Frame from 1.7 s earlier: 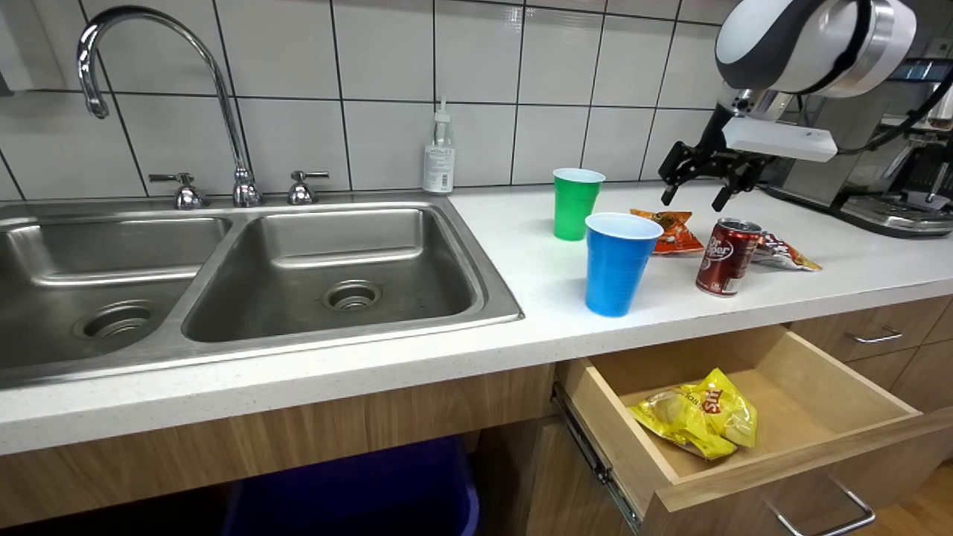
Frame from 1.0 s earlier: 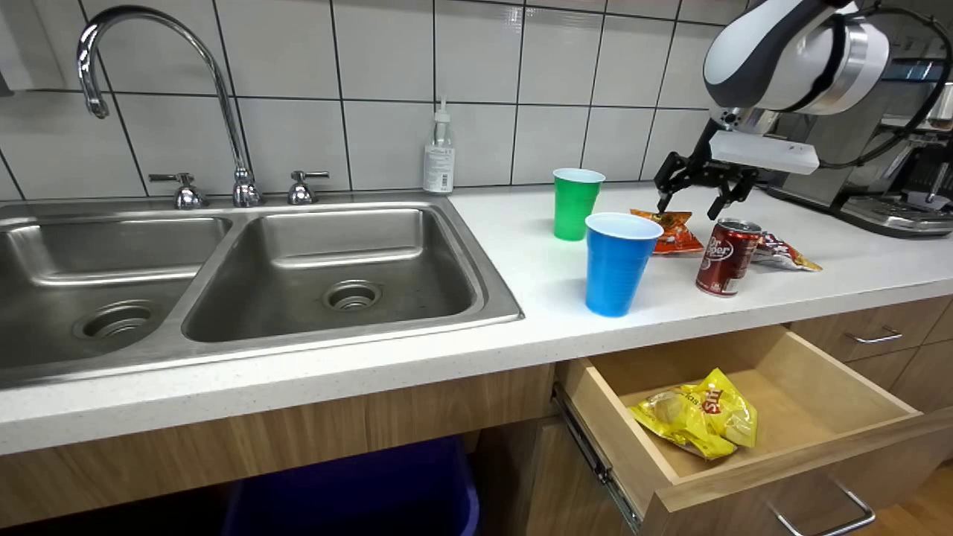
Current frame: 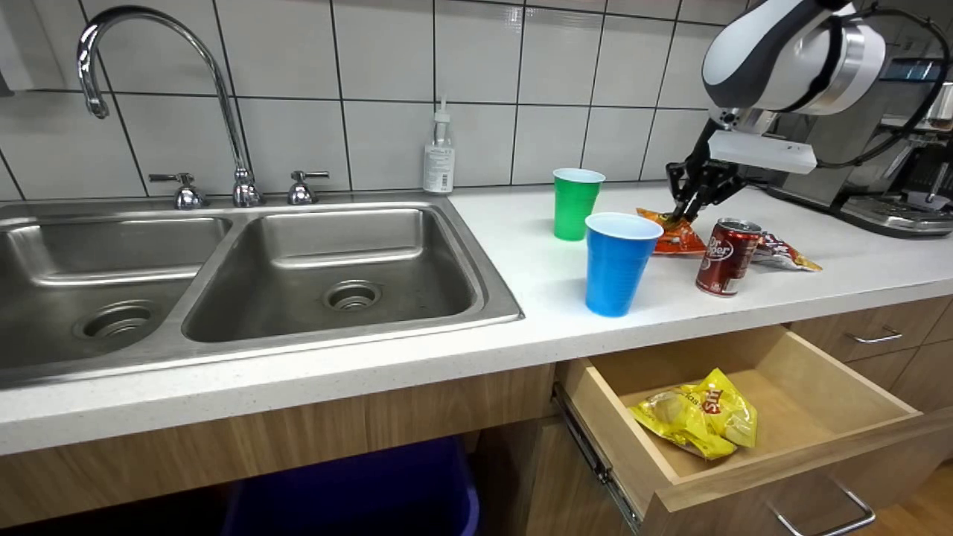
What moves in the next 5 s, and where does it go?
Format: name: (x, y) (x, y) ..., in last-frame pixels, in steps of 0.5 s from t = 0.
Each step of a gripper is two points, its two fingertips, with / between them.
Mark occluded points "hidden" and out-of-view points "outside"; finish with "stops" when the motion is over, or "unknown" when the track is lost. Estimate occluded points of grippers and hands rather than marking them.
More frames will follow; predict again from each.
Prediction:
orange Cheetos bag: (669, 232) (677, 222) (686, 211) (695, 199) (707, 181) (720, 167) (741, 170) (766, 177) (794, 192) (801, 230) (805, 268)
gripper: (689, 219)/(678, 218) (684, 220)/(684, 220) (689, 208)/(688, 208) (699, 176)/(699, 176) (709, 155)/(708, 155) (724, 142)/(723, 142) (741, 145)/(740, 145) (766, 148)/(766, 148) (787, 164)/(787, 164) (785, 198)/(785, 198) (785, 234)/(785, 234)

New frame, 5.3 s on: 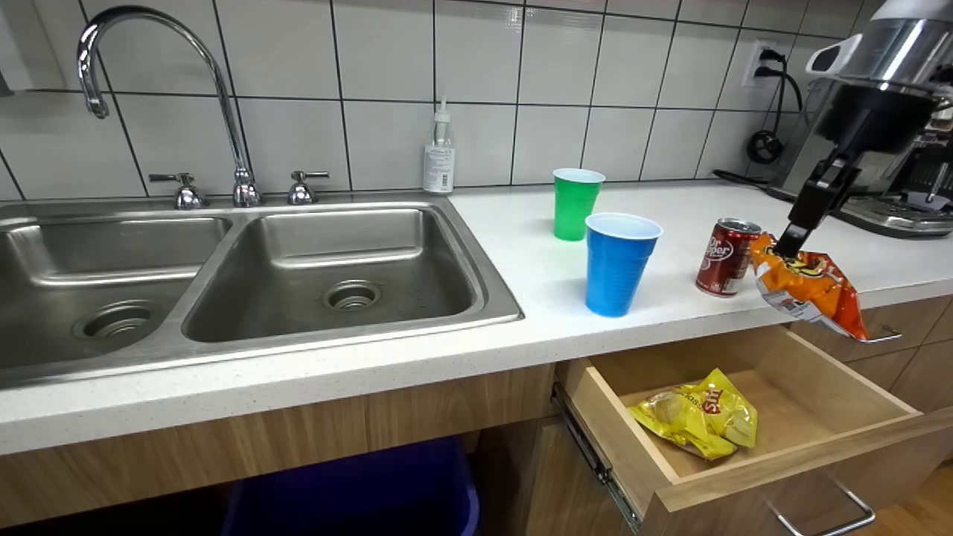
orange Cheetos bag: (809, 287) (809, 314) (809, 332) (810, 349) (785, 385) (782, 404) stops
gripper: (785, 254)/(784, 254) (782, 280)/(782, 280) (778, 304)/(778, 305) (778, 318)/(778, 318) (778, 324)/(778, 325) (779, 314)/(778, 333) (782, 288)/(782, 318) (794, 250)/(792, 275) (802, 198)/(789, 213) (820, 168)/(787, 173) (825, 169)/(772, 165)

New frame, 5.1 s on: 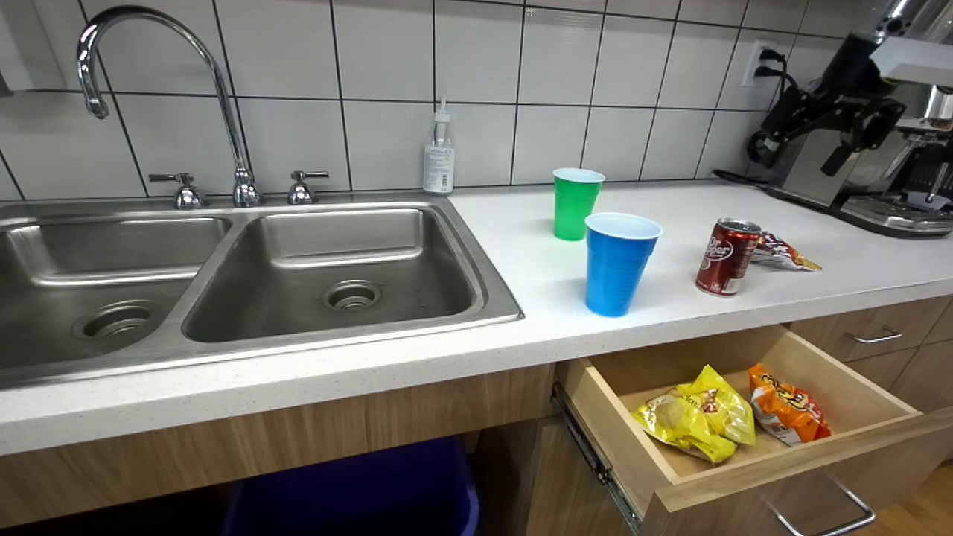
gripper: (826, 173)/(770, 168) (824, 178)/(767, 173) (824, 178)/(767, 173) (823, 182)/(764, 174) (819, 192)/(758, 180) (808, 210)/(748, 197) (805, 219)/(747, 206) (808, 232)/(749, 219) (808, 243)/(749, 231) (800, 248)/(757, 238) (781, 246)/(772, 244)

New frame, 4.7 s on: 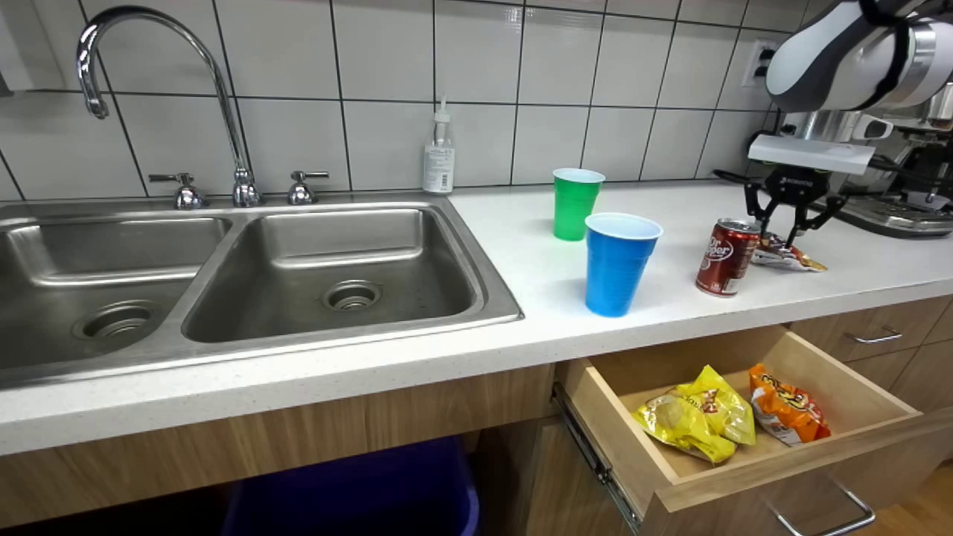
brown and yellow Fritos bag: (780, 252) (785, 247) (790, 243) (800, 228) (812, 211) (816, 203) (817, 205) (826, 214) (836, 230) (842, 250) (830, 279)
gripper: (791, 248)/(763, 242) (776, 244)/(776, 244) (779, 237)/(778, 237) (791, 214)/(790, 214) (805, 199)/(804, 199) (810, 191)/(810, 191) (807, 194)/(807, 194) (816, 200)/(815, 200) (826, 214)/(825, 214) (833, 236)/(833, 236) (828, 266)/(827, 266)

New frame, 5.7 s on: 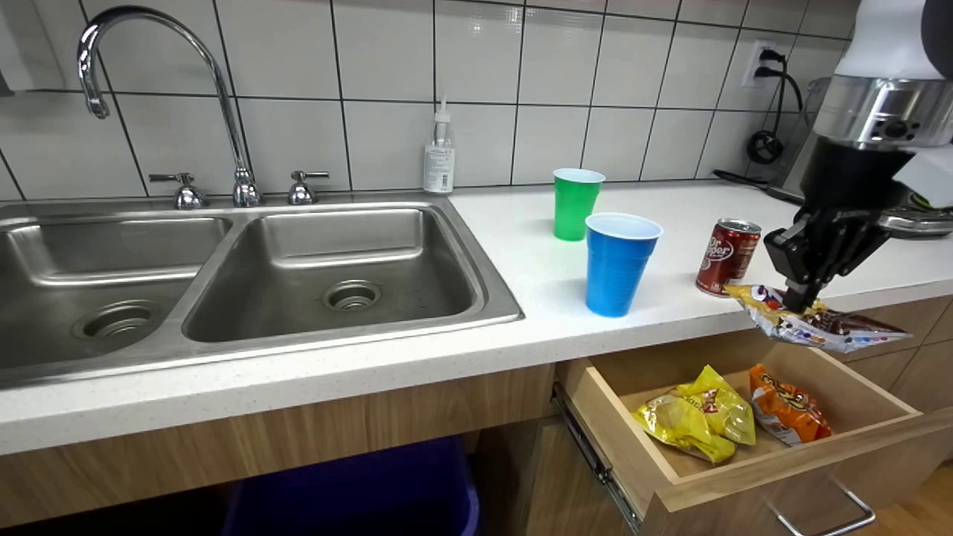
brown and yellow Fritos bag: (812, 322) (784, 344) (756, 365) (713, 404) (686, 427) stops
gripper: (793, 307)/(793, 307) (765, 330)/(765, 330) (738, 349)/(737, 349) (743, 351)/(711, 357) (766, 323)/(703, 331) (809, 301)/(742, 307) (826, 291)/(758, 298) (826, 291)/(759, 298) (826, 293)/(759, 300) (839, 301)/(772, 306) (857, 293)/(791, 299)

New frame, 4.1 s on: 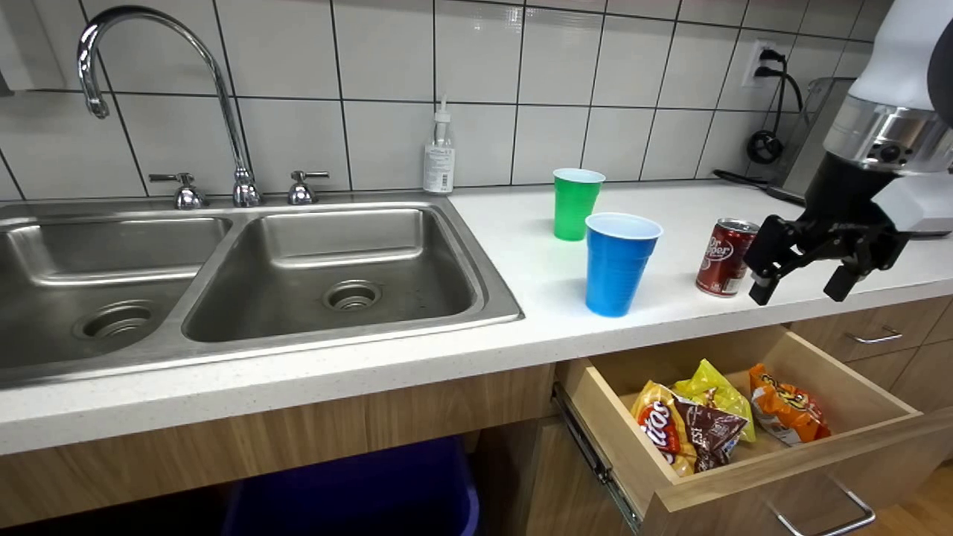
gripper: (827, 295)/(760, 301) (848, 301)/(781, 307) (864, 300)/(798, 307) (905, 336)/(840, 346) (940, 361)/(877, 376) outside/(898, 398) outside/(898, 400) outside/(902, 418) outside/(912, 460) (941, 458)/(902, 498) (888, 464)/(850, 504)

